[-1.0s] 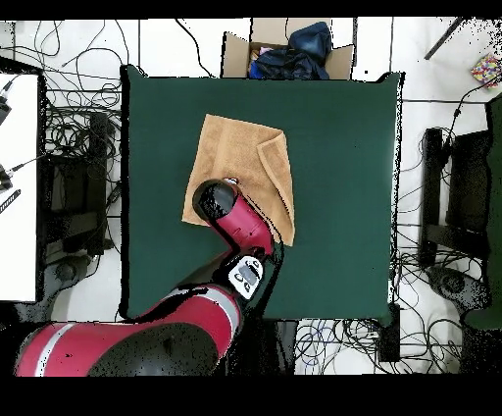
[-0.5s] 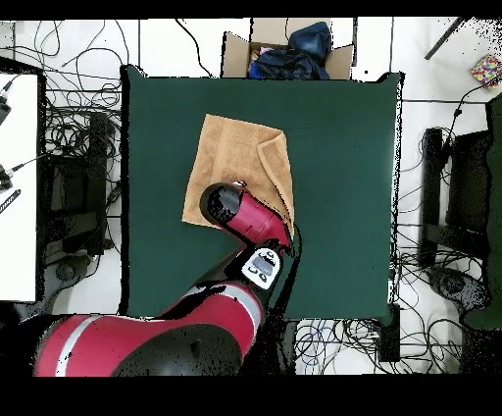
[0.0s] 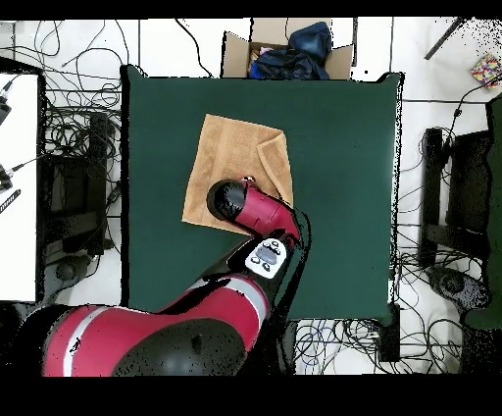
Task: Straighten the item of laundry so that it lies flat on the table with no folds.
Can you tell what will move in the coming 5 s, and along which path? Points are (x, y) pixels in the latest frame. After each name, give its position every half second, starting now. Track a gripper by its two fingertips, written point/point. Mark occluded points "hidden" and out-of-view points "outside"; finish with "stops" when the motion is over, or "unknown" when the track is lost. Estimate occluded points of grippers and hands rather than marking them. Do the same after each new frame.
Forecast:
tan towel: (240, 179) (241, 179) (242, 179) (242, 179) (244, 179) (249, 179) (252, 180) (252, 180) (251, 179) (249, 179) (247, 178)
gripper: (259, 190)/(265, 202) (267, 186)/(274, 197) (277, 187)/(284, 197) (281, 187)/(289, 196) (291, 182)/(300, 192) (316, 186)/(324, 197) (332, 213)/(338, 225) (331, 213)/(336, 225) (310, 201)/(316, 213) (290, 194)/(297, 205) (284, 192)/(292, 202)

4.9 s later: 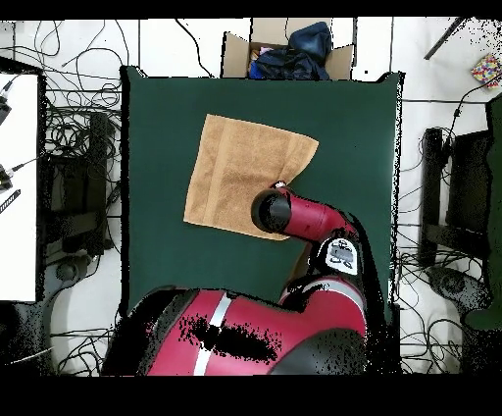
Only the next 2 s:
gripper: (285, 192)/(293, 202) (280, 192)/(290, 202) (285, 192)/(295, 201) (299, 192)/(309, 201) (304, 194)/(315, 203)

